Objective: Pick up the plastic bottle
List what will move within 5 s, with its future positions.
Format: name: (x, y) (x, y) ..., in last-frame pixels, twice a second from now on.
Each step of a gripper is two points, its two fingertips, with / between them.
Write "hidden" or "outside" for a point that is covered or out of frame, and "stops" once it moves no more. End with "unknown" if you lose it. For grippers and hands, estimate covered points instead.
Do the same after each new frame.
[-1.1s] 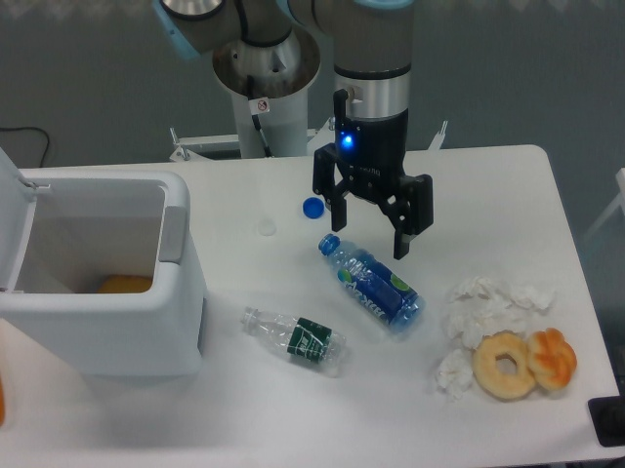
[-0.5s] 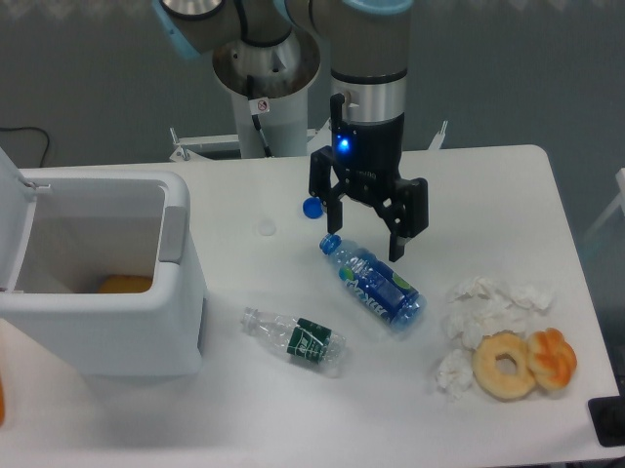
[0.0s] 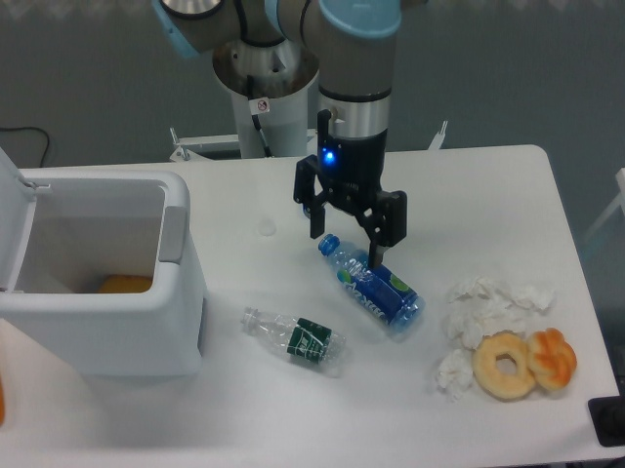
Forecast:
gripper: (374, 263)/(320, 236) (357, 273)/(307, 244) (344, 285)/(311, 247) (333, 289)/(312, 246) (320, 325)/(304, 278) (323, 348)/(314, 298) (329, 366)/(321, 316) stops

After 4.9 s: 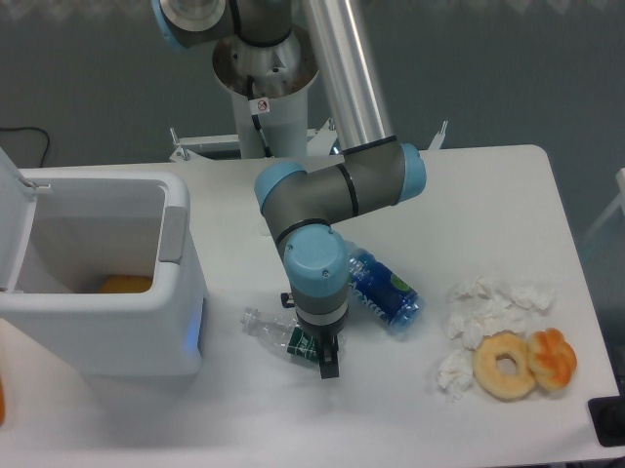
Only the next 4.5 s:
clear plastic bottle with green label: (296, 338) (296, 337) (295, 337) (295, 338) (294, 353) (294, 351) (296, 351) (307, 349) (319, 348) (330, 347)
gripper: (329, 367)/(323, 317) (325, 365)/(320, 315) (326, 362)/(321, 318) (327, 361)/(321, 321) (323, 359)/(318, 323) (324, 358)/(319, 325) (323, 358)/(318, 325) (345, 360)/(334, 328) (354, 356)/(329, 328) (374, 342)/(343, 318)

